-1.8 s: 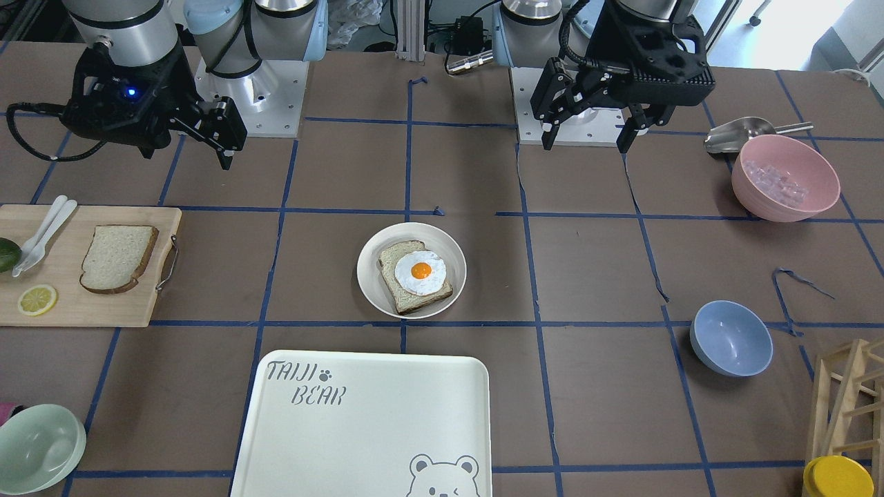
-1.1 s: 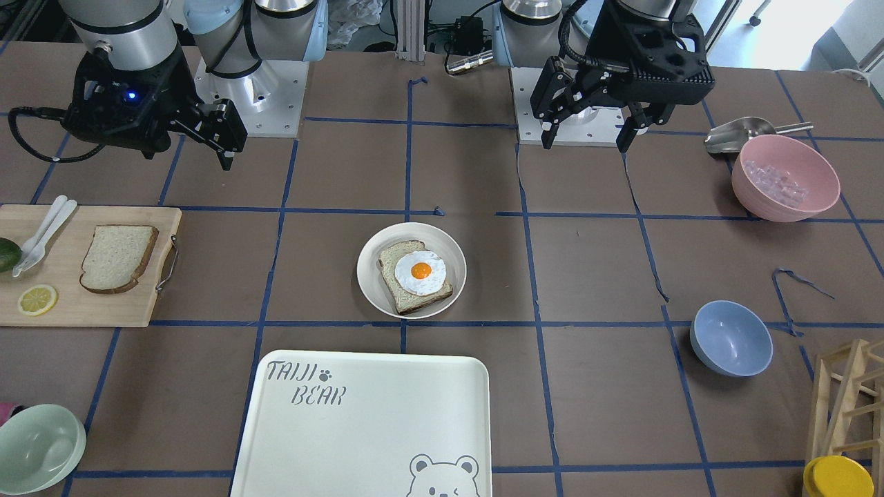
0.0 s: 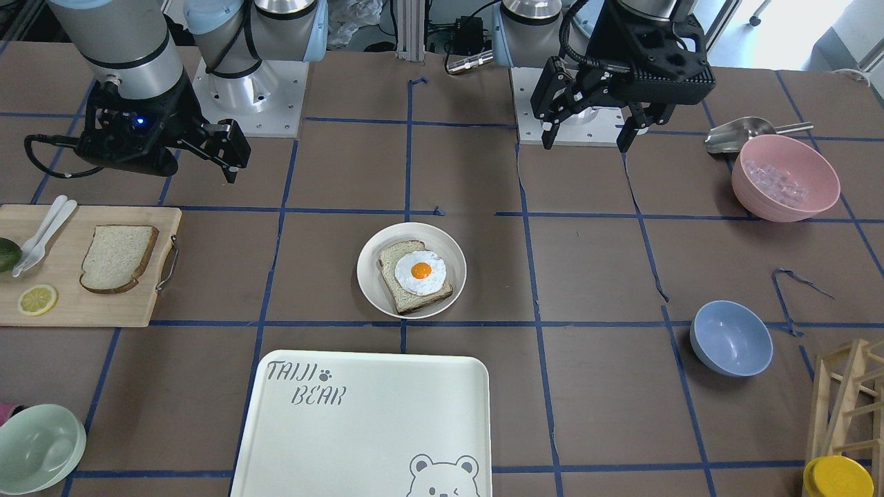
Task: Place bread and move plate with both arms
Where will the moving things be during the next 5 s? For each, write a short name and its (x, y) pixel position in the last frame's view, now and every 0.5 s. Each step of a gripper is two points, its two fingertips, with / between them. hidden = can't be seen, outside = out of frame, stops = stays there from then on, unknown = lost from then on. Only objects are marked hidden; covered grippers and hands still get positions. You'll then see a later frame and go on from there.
robot's right gripper: (234, 178)/(167, 169) (253, 181)/(188, 174) (256, 187)/(193, 180) (236, 216)/(178, 209) (183, 253)/(140, 245) (157, 269)/(118, 261) (146, 276)/(108, 269) (142, 284)/(105, 278) (139, 284)/(114, 280) (134, 282)/(126, 281) (126, 274)/(125, 274)

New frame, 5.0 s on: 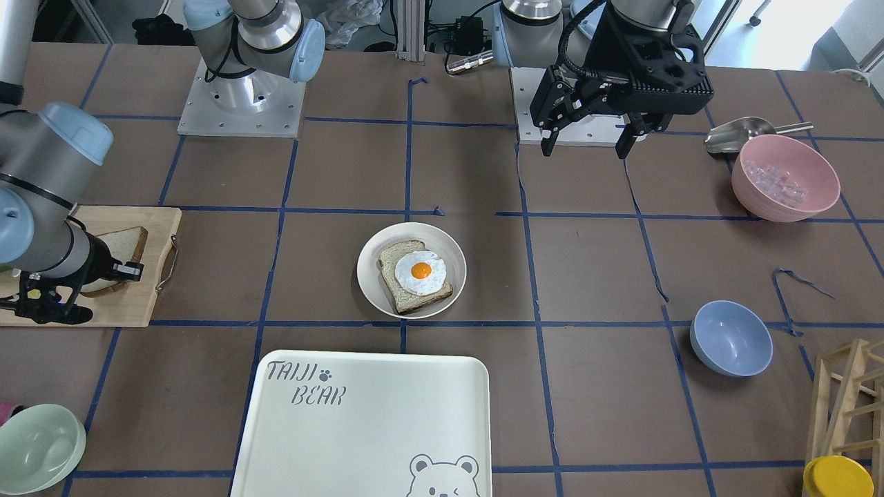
plain bread slice: (112, 260) (151, 240) hidden hidden hidden hidden (416, 277) stops
robot's left gripper: (615, 155)/(547, 153) (617, 154)/(548, 151) (617, 154)/(548, 151) (617, 155)/(548, 152) (616, 156)/(548, 153) (617, 155)/(548, 153) (613, 156)/(546, 154) (617, 157)/(549, 155) (613, 162)/(546, 161) (596, 211)/(534, 211) (569, 262)/(514, 266)
robot's right gripper: (126, 275)/(124, 275) (155, 247)/(153, 247) (304, 225)/(303, 225) (409, 216)/(408, 216) (422, 241)/(421, 240) (424, 253)/(423, 252) (434, 271)/(418, 266) (406, 280)/(350, 269) (331, 268)/(269, 262) (312, 262)/(248, 257) (308, 262)/(244, 260)

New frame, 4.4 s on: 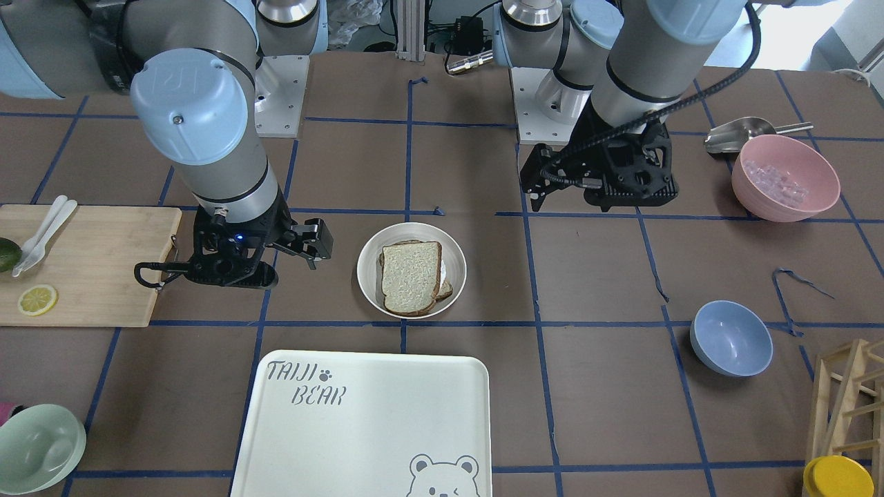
robot's left gripper: (600, 203)/(537, 203) (572, 256)/(516, 260) (545, 282)/(492, 287) (533, 280)/(482, 286) (526, 278)/(476, 284) (514, 269)/(466, 274) (499, 263)/(454, 267) (490, 263)/(449, 266) (481, 265)/(455, 267) (469, 267)/(466, 268) (468, 275)/(465, 275)
robot's right gripper: (312, 262)/(249, 257) (309, 262)/(245, 259) (306, 259)/(240, 262) (298, 242)/(231, 245) (288, 212)/(219, 217) (271, 209)/(204, 214) (268, 204)/(201, 208) (267, 193)/(198, 198) stops

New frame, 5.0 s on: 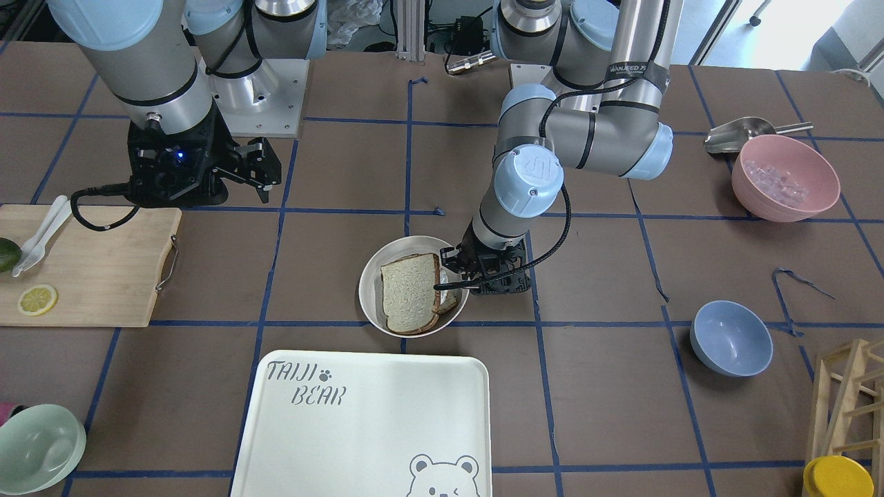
plain bread slice: (410, 293) (404, 300) (402, 325) (387, 387) (375, 426) (368, 431) (360, 436) stops
round white plate: (413, 286) (408, 293) (407, 317) (395, 378) (385, 416) (378, 421) (371, 426) stops
bread slice with fried egg: (418, 291) (415, 298) (414, 323) (400, 384) (390, 423) (384, 427) (378, 432) stops
robot's left gripper: (468, 275)/(465, 275) (463, 279)/(461, 280) (465, 299)/(463, 299) (459, 357)/(457, 358) (447, 405)/(444, 406) (440, 409)/(438, 410) (447, 402)/(423, 404) (494, 324)/(436, 325) (538, 199)/(474, 195) (572, 163)/(502, 158) (595, 190)/(524, 188)
robot's right gripper: (264, 197)/(195, 201) (263, 194)/(195, 198) (263, 194)/(195, 197) (263, 197)/(194, 201) (263, 194)/(194, 198) (264, 194)/(195, 198) (266, 194)/(198, 198) (265, 193)/(197, 197) (265, 198)/(195, 202) (257, 212)/(185, 216) (256, 212)/(184, 216)

